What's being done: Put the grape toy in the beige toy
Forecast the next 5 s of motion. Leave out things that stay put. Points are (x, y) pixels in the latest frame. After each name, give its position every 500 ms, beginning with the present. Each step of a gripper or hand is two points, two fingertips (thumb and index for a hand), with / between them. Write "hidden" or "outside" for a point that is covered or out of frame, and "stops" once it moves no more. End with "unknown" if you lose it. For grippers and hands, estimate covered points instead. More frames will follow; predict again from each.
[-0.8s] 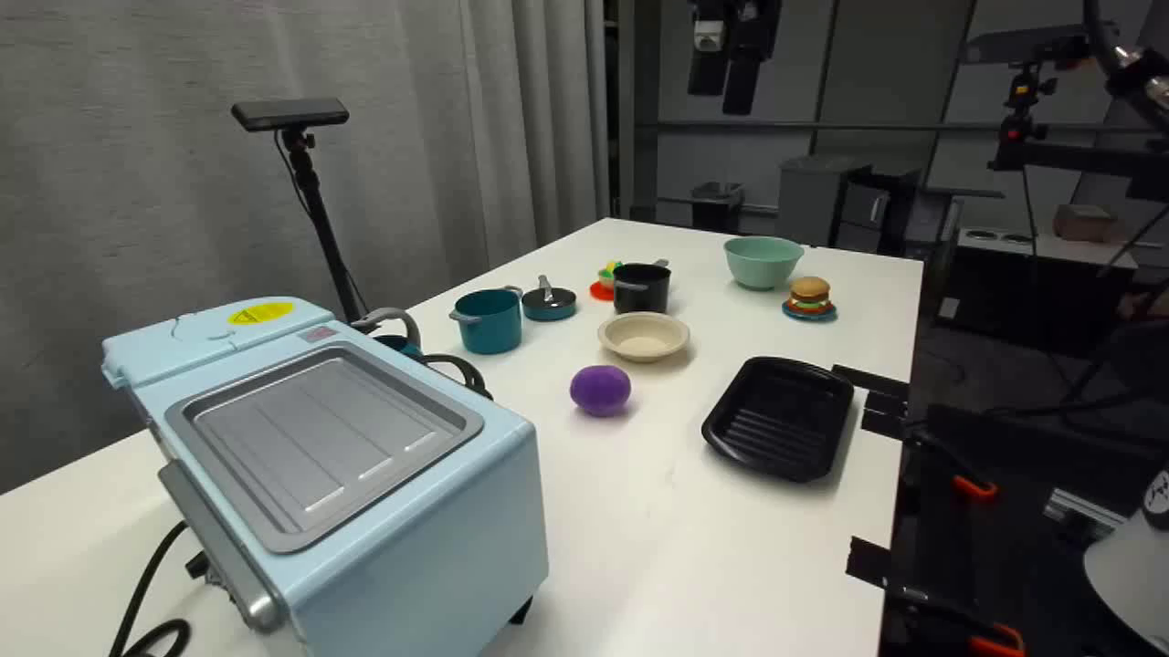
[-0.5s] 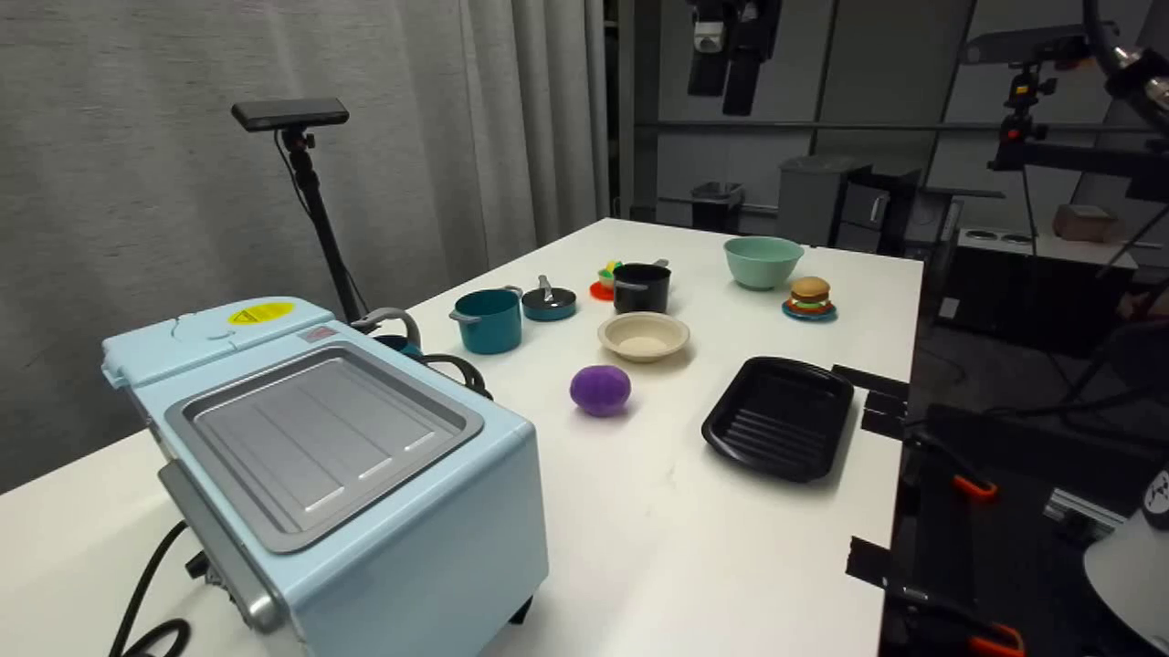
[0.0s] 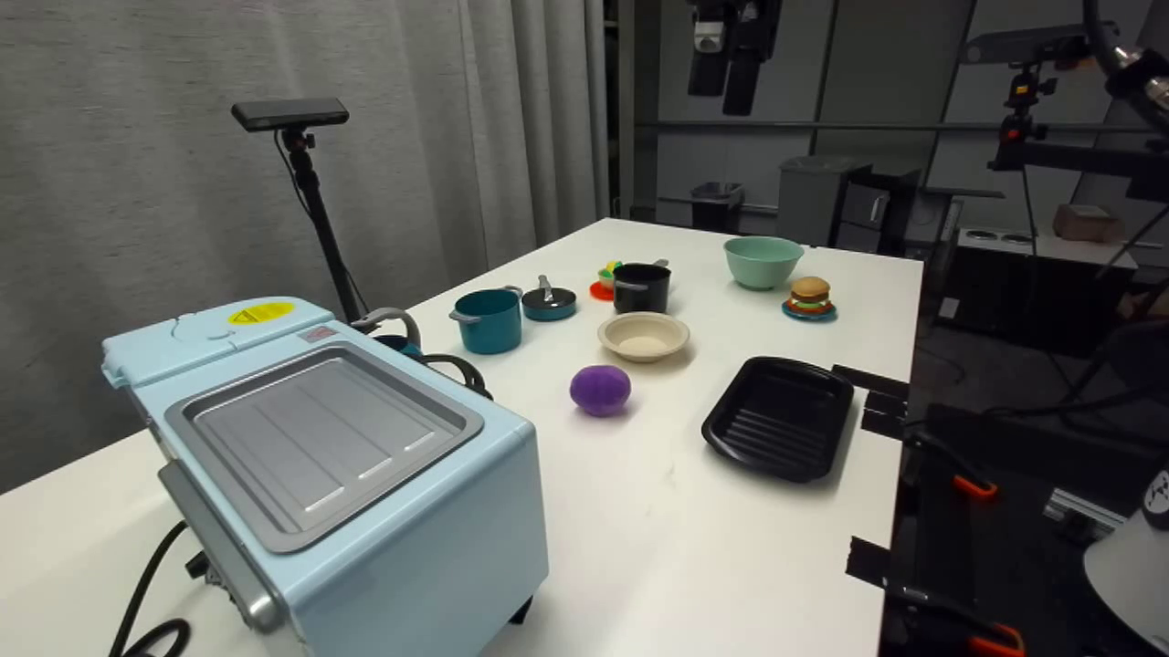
gripper: (736, 112)/(706, 97) (736, 112)/(706, 97) (733, 115)/(703, 101) (698, 145)/(659, 144) (668, 195)/(631, 205) (664, 254)/(631, 270) (659, 258)/(626, 274) (640, 291)/(609, 308) (631, 342)/(604, 361) (622, 367)/(595, 386) (603, 387)/(587, 397)

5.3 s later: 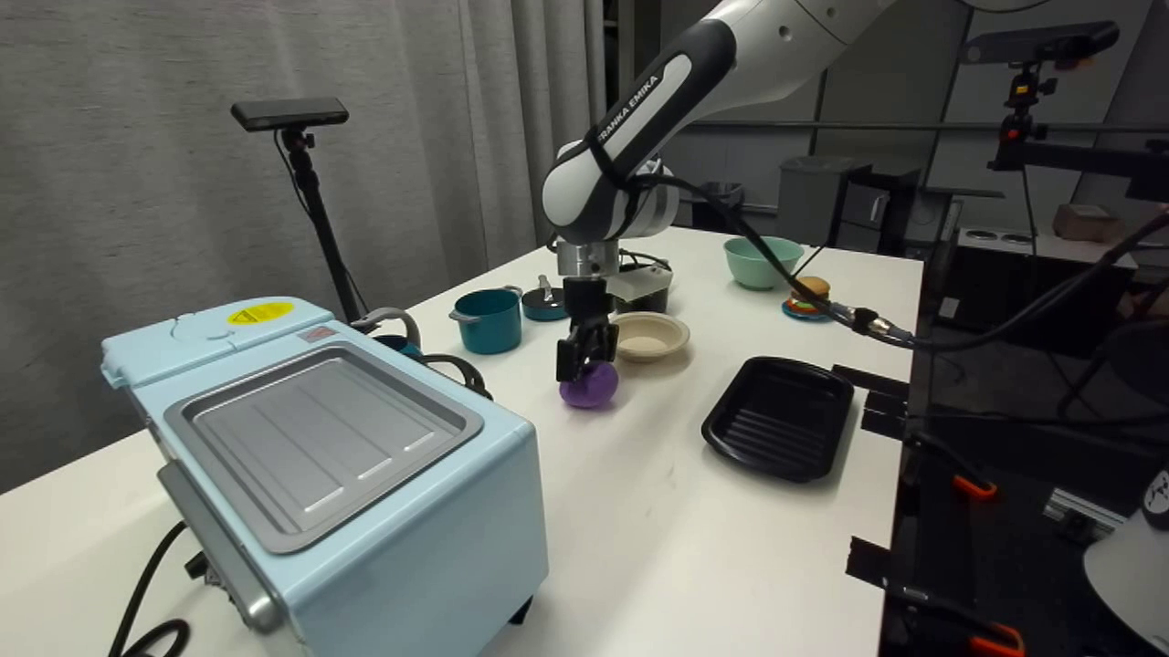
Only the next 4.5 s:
purple grape toy: (588, 381) (568, 351) (587, 252) (639, 210) (667, 232) (656, 281) (641, 337) (639, 346) stops
human hand: (1151, 228)/(1136, 241) outside outside outside (1091, 217)/(1060, 236) (1085, 229)/(1058, 253) (1099, 200)/(1069, 217) outside outside outside
gripper: (597, 390)/(589, 395) (575, 369)/(575, 369) (589, 259)/(589, 259) (650, 217)/(650, 217) (675, 246)/(675, 246) (664, 292)/(664, 292) (653, 305)/(642, 311) (636, 293)/(609, 308) (630, 282)/(601, 298) (630, 282)/(601, 298)

